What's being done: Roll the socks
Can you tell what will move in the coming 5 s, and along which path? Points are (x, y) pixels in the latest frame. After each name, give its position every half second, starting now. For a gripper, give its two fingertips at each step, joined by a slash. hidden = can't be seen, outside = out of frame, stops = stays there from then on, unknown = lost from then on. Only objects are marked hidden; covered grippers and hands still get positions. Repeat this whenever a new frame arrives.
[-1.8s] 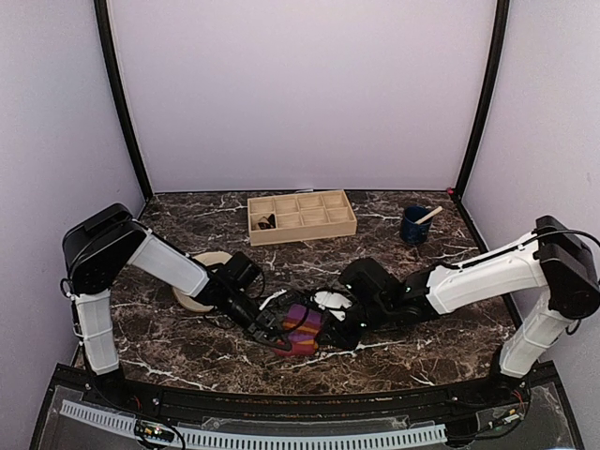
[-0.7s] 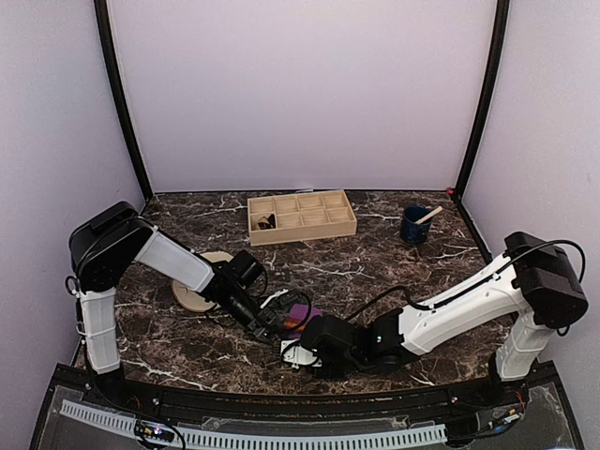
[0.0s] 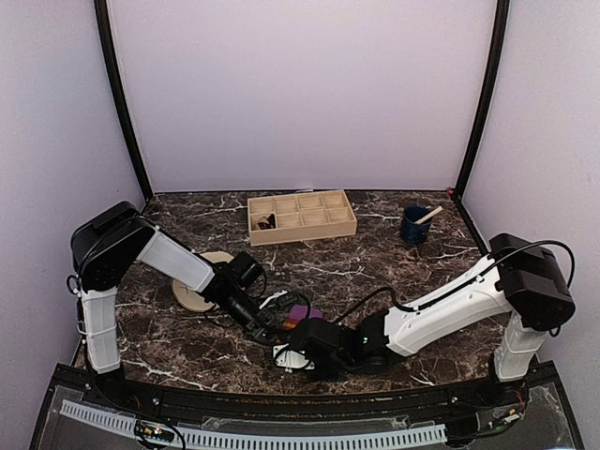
purple, orange and red striped socks: (300, 329) (297, 327) hidden (290, 332) (295, 341) (305, 346) (314, 351) (317, 353) (320, 353) stops
robot's left gripper: (287, 349)/(288, 349) (287, 348)/(288, 348) (278, 336)/(281, 334) (272, 328)/(277, 325) (267, 319)/(272, 318) (282, 328)/(288, 336) (295, 345)/(298, 360) (304, 360)/(305, 379) (304, 356)/(304, 373) (303, 362)/(303, 372) (308, 373)/(307, 376)
robot's right gripper: (301, 359)/(301, 348) (301, 354)/(301, 350) (298, 351)/(299, 348) (297, 354)/(297, 352) (303, 363)/(304, 362) (314, 367)/(315, 366) (317, 368)/(318, 368) (318, 368)/(319, 368) (319, 369)/(319, 368) (320, 370)/(320, 369) (323, 373)/(324, 372)

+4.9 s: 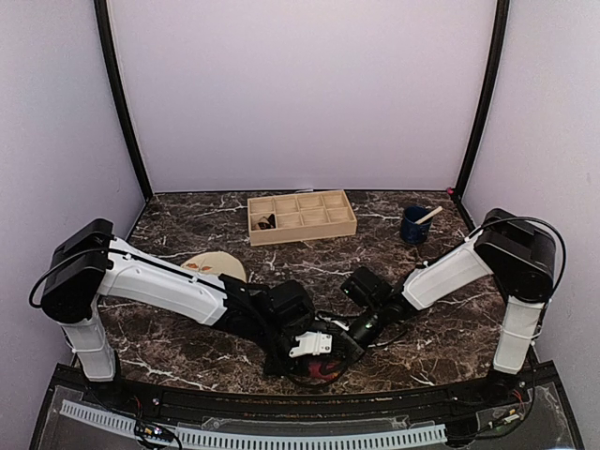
purple, orange and red striped socks: (322, 356) (324, 357) (326, 357) (331, 362) (332, 362) (332, 360) (333, 358) (332, 356) (328, 353) (324, 349) (312, 344)
robot's left gripper: (307, 372)/(307, 374) (309, 373)/(309, 375) (312, 377)/(312, 378) (316, 380)/(316, 382) (317, 377)/(317, 378) (322, 374)/(322, 375) (322, 373)/(322, 374) (321, 373)/(321, 374) (321, 371)/(321, 372) (315, 360)/(316, 364) (300, 321)/(303, 325)
robot's right gripper: (322, 372)/(323, 372) (327, 370)/(329, 368) (339, 360)/(343, 359) (351, 340)/(356, 338) (361, 344)/(368, 339) (356, 369)/(363, 359) (335, 382)/(345, 364) (334, 381)/(344, 361) (336, 374)/(343, 362) (333, 370)/(335, 366) (321, 357)/(323, 354)

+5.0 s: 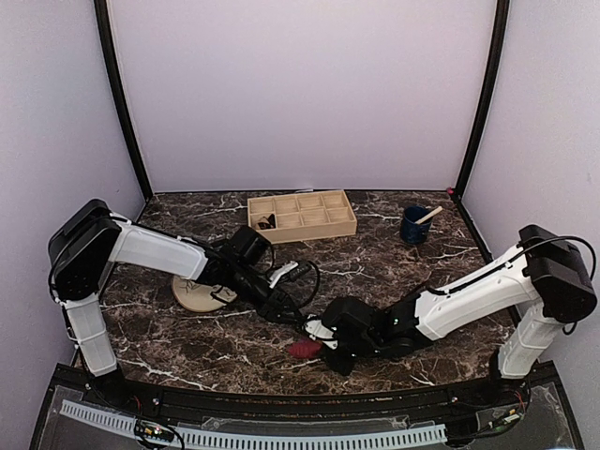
purple, orange and red striped socks: (311, 344) (311, 338) (321, 337) (325, 337) (326, 339) (329, 340) (327, 342) (328, 343) (328, 343) (330, 340) (332, 340)
robot's left gripper: (300, 319)/(303, 323) (292, 315)/(298, 319) (293, 316)/(298, 320) (301, 321)/(305, 328) (312, 326)/(315, 339) (313, 336)/(314, 355) (314, 340)/(314, 354) (315, 342)/(315, 351) (315, 346)/(315, 350) (315, 342)/(315, 345) (317, 343)/(317, 345)
robot's right gripper: (319, 355)/(321, 352) (317, 351)/(319, 349) (324, 352)/(326, 350) (328, 351)/(330, 350) (328, 354)/(330, 353) (329, 355)/(330, 354) (329, 355)/(330, 355) (329, 356)/(330, 355) (329, 356)/(331, 354) (333, 355)/(338, 352) (346, 349)/(354, 345)

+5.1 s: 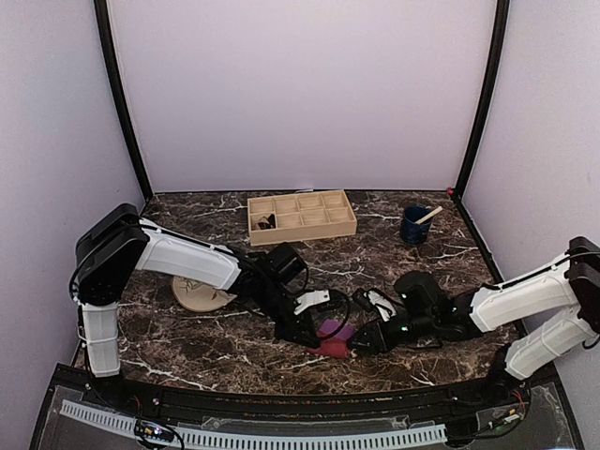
purple, orange and red striped socks: (333, 339) (334, 342) (333, 343) (331, 343) (330, 344) (329, 344) (332, 345) (341, 344) (346, 348) (346, 352) (345, 354)
robot's left gripper: (317, 344)/(317, 346) (318, 347)/(318, 349) (319, 349)/(319, 351) (320, 350)/(320, 352) (319, 351)/(319, 352) (317, 344)/(318, 348) (313, 315)/(316, 321) (313, 318)/(316, 323) (324, 334)/(327, 341) (327, 331)/(335, 342) (331, 342)/(336, 351)
robot's right gripper: (348, 344)/(356, 340) (348, 355)/(360, 343) (328, 365)/(341, 345) (328, 365)/(339, 343) (331, 362)/(336, 350) (330, 360)/(332, 355) (332, 360)/(334, 356) (341, 356)/(344, 354) (344, 357)/(346, 356) stops

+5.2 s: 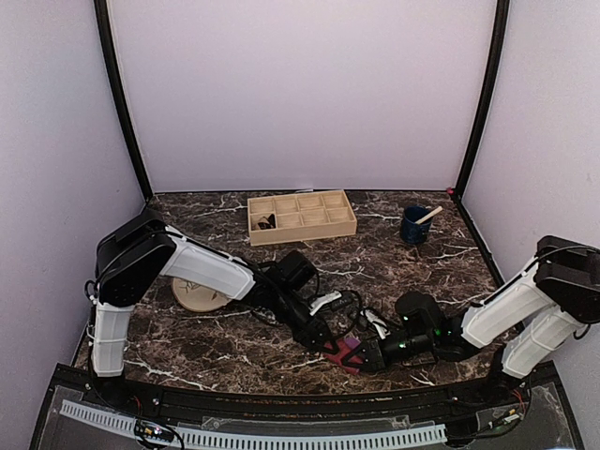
purple, orange and red striped socks: (345, 354) (346, 353) (344, 352) (342, 352) (342, 352) (339, 352) hidden hidden (340, 352) (339, 348) (326, 343)
robot's left gripper: (335, 350)/(336, 352) (336, 351)/(337, 352) (332, 351)/(333, 352) (332, 351)/(332, 352) (334, 352)/(335, 353) (334, 354)/(334, 355) (333, 355)/(334, 356) (330, 347)/(334, 350) (314, 321)/(322, 324) (304, 325)/(313, 326) (306, 326)/(317, 326)
robot's right gripper: (343, 362)/(345, 361) (346, 360)/(352, 357) (352, 354)/(360, 350) (349, 358)/(360, 349) (334, 369)/(351, 351) (336, 370)/(351, 351) (336, 368)/(346, 356) (338, 364)/(343, 359) (338, 362)/(342, 359) (334, 351)/(337, 351) (316, 343)/(318, 343)

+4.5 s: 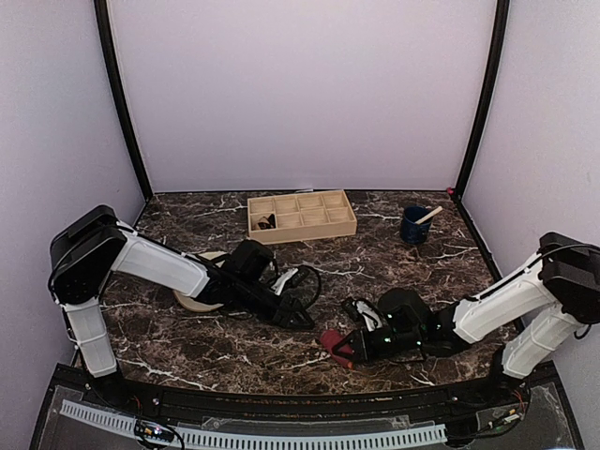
purple, orange and red striped socks: (339, 348) (325, 342) (317, 338) (314, 336) (313, 334) (311, 334) (312, 333) (312, 331) (313, 330) (317, 330) (320, 327)
robot's left gripper: (304, 325)/(313, 326) (306, 326)/(317, 326) (289, 323)/(305, 322) (290, 340)/(309, 334) (288, 342)/(308, 329) (295, 337)/(313, 321) (303, 336)/(315, 323) (308, 333)/(312, 327) (311, 331)/(315, 326) (315, 329)/(319, 325) (314, 323)/(318, 321)
robot's right gripper: (334, 351)/(337, 351) (316, 343)/(318, 343) (311, 338)/(314, 339) (306, 334)/(309, 335) (304, 335)/(307, 335) (302, 336)/(305, 336) (302, 336)/(305, 336) (304, 336)/(307, 336) (306, 335)/(311, 335) (310, 338)/(319, 336) (323, 334)/(333, 330)

